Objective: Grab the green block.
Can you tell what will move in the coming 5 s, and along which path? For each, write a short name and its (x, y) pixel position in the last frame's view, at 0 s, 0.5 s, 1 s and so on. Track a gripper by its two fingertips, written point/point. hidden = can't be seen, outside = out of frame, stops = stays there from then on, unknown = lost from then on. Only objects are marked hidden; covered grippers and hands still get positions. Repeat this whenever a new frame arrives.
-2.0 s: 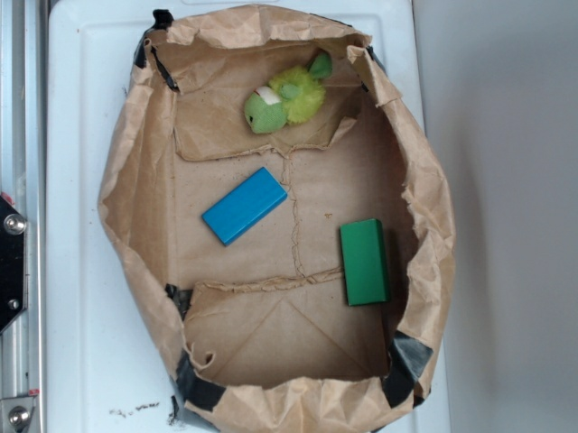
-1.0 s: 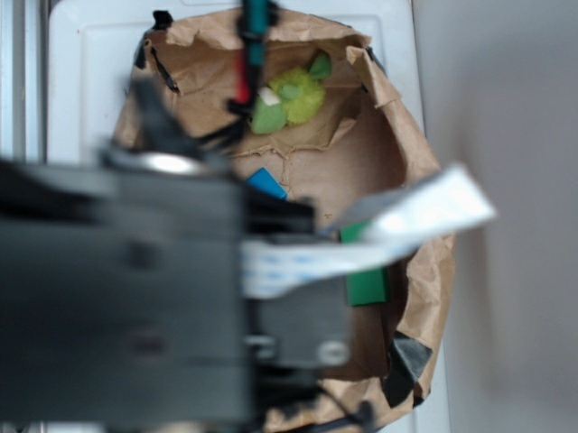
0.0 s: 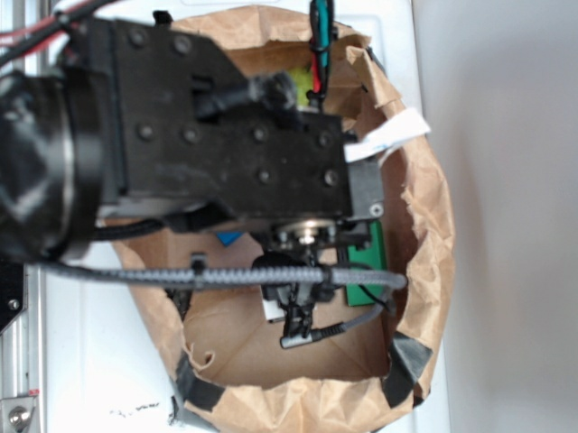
green block: (364, 262) (364, 262) (364, 262) (364, 262) (365, 262) (364, 266) (352, 277) (353, 290) (356, 295) stops
black robot gripper: (291, 290)/(291, 171) (291, 290)/(292, 171) (273, 290)/(308, 176) (257, 276)/(332, 182) (263, 277)/(349, 191) (282, 280)/(371, 204) (291, 280)/(377, 207) (293, 290)/(372, 209) (297, 298)/(377, 208) (315, 301)/(384, 199) (352, 298)/(386, 177)

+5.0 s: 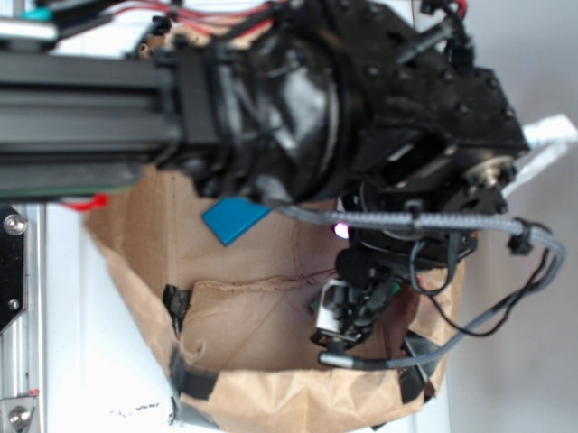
black robot gripper: (352, 298)/(386, 177) (357, 300)/(376, 176) (329, 300)/(335, 174) (301, 300)/(293, 172) (308, 297)/(287, 174) (329, 304)/(291, 192) (316, 339)/(295, 228) (314, 344)/(299, 233) (313, 348)/(301, 241) (313, 350)/(296, 242) (312, 356)/(276, 244)

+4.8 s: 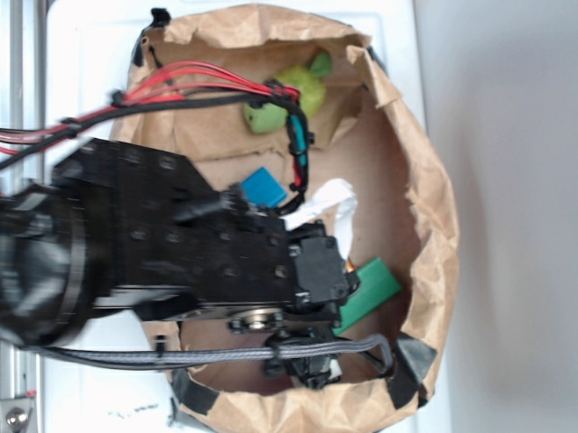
green block: (357, 297) (357, 297) (357, 297) (357, 297) (357, 297) (357, 297) hidden hidden hidden hidden (320, 289)
black robot gripper: (313, 356)/(281, 245) (310, 355)/(268, 242) (304, 356)/(254, 244) (302, 358)/(249, 245) (302, 358)/(248, 245) (336, 353)/(286, 247) (370, 352)/(336, 251) (387, 349)/(363, 251) (390, 341)/(370, 252) (365, 333)/(354, 266) (336, 313)/(333, 264)

